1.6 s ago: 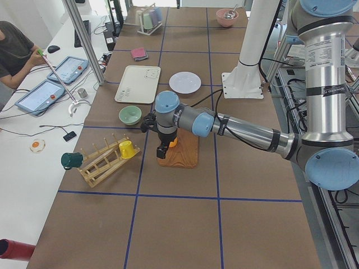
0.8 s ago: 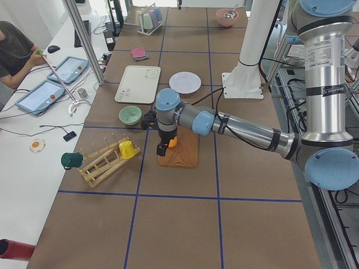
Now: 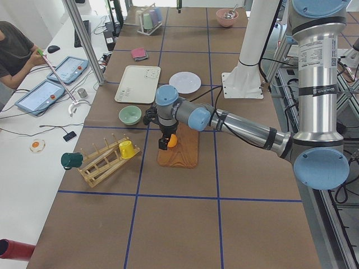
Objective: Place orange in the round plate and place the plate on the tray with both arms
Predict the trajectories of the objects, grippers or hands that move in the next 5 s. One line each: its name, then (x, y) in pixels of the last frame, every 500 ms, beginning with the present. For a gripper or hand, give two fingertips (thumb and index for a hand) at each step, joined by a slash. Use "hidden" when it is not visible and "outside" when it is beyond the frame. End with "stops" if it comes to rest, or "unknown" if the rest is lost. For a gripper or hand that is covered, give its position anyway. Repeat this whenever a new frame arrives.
orange: (171, 140) (171, 140) (171, 140) (171, 140) (171, 140) (171, 140) (172, 139) (171, 129) (169, 104) (176, 87) (182, 78)
human hand on the left: (41, 54)/(45, 59) (28, 49)/(31, 49) (15, 43)/(17, 40) (2, 37)/(3, 30) (1, 38)/(3, 31) stops
robot's left gripper: (165, 149)/(173, 135) (165, 138)/(174, 125) (162, 139)/(171, 128) (163, 140)/(172, 130) (165, 143)/(174, 133) (167, 144)/(176, 134) (168, 144)/(176, 135) (168, 135)/(175, 126) (167, 103)/(171, 94) (179, 87)/(182, 79) (181, 82)/(183, 76)

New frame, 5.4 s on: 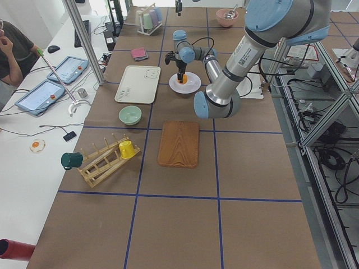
human hand on the left: (1, 41)/(2, 36) (1, 41)/(3, 35) (2, 40)/(4, 35) (2, 40)/(4, 34) (2, 40)/(4, 34) (2, 40)/(4, 35) (2, 40)/(4, 35) (6, 40)/(7, 35) (17, 42)/(17, 39) (27, 47)/(30, 48) (38, 52)/(43, 56)
robot's left gripper: (181, 84)/(184, 77) (182, 85)/(185, 78) (184, 85)/(186, 78) (184, 85)/(187, 79) (184, 85)/(187, 78) (183, 83)/(187, 74) (176, 85)/(181, 75) (170, 88)/(175, 78) (167, 90)/(172, 80) (159, 94)/(165, 84) (153, 98)/(160, 88)
robot's right gripper: (179, 16)/(177, 13) (180, 17)/(178, 13) (181, 17)/(178, 14) (181, 17)/(178, 14) (181, 17)/(178, 14) (181, 18)/(178, 16) (180, 20)/(177, 20) (177, 30)/(173, 29) (171, 41)/(170, 39) (177, 54)/(178, 55) (185, 59)/(188, 63)

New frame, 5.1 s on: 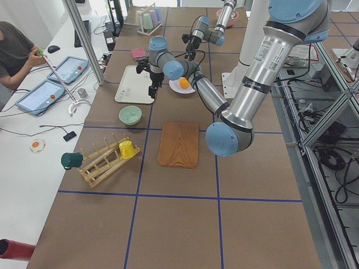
orange: (185, 83) (185, 83) (184, 84) (183, 84) (183, 84) (183, 85) (181, 83) (177, 81) (172, 78) (155, 76) (136, 77)
round white plate: (185, 82) (185, 82) (185, 83) (184, 83) (184, 84) (184, 84) (182, 83) (178, 80) (175, 77) (158, 75) (139, 77)
robot's right gripper: (186, 59)/(189, 64) (191, 64)/(194, 69) (190, 67)/(192, 72) (188, 69)/(190, 74) (187, 70)/(189, 74) (186, 72)/(188, 75) (186, 74)/(188, 77) (187, 75)/(187, 76) (184, 70)/(184, 70) (166, 64)/(166, 64) (147, 71)/(148, 71)

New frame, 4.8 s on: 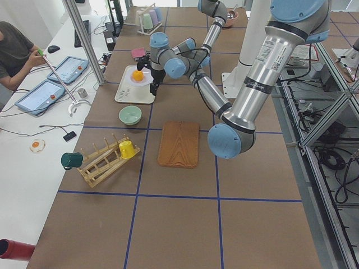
robot's left gripper: (154, 95)/(161, 84) (155, 95)/(161, 84) (155, 95)/(161, 84) (155, 95)/(161, 84) (156, 99)/(162, 88) (154, 109)/(162, 98) (151, 120)/(161, 110) (151, 141)/(163, 129) (157, 159)/(166, 143) (158, 163)/(166, 146) (157, 159)/(166, 143)
robot's right gripper: (151, 68)/(151, 68) (147, 73)/(148, 74) (149, 68)/(153, 73) (160, 59)/(165, 66) (161, 54)/(163, 56) (166, 38)/(164, 36) (171, 28)/(167, 24) (173, 13)/(168, 8) (175, 8)/(170, 3) stops

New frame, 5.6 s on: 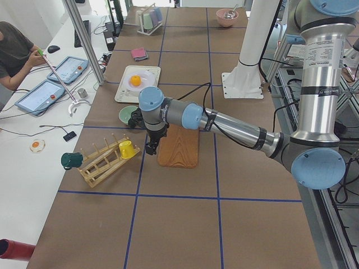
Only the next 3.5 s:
robot's left gripper: (154, 153)/(164, 137) (153, 150)/(163, 135) (159, 143)/(169, 128) (158, 145)/(168, 131) (157, 147)/(167, 133) (151, 146)/(162, 133) (149, 146)/(161, 133) (148, 144)/(159, 131)

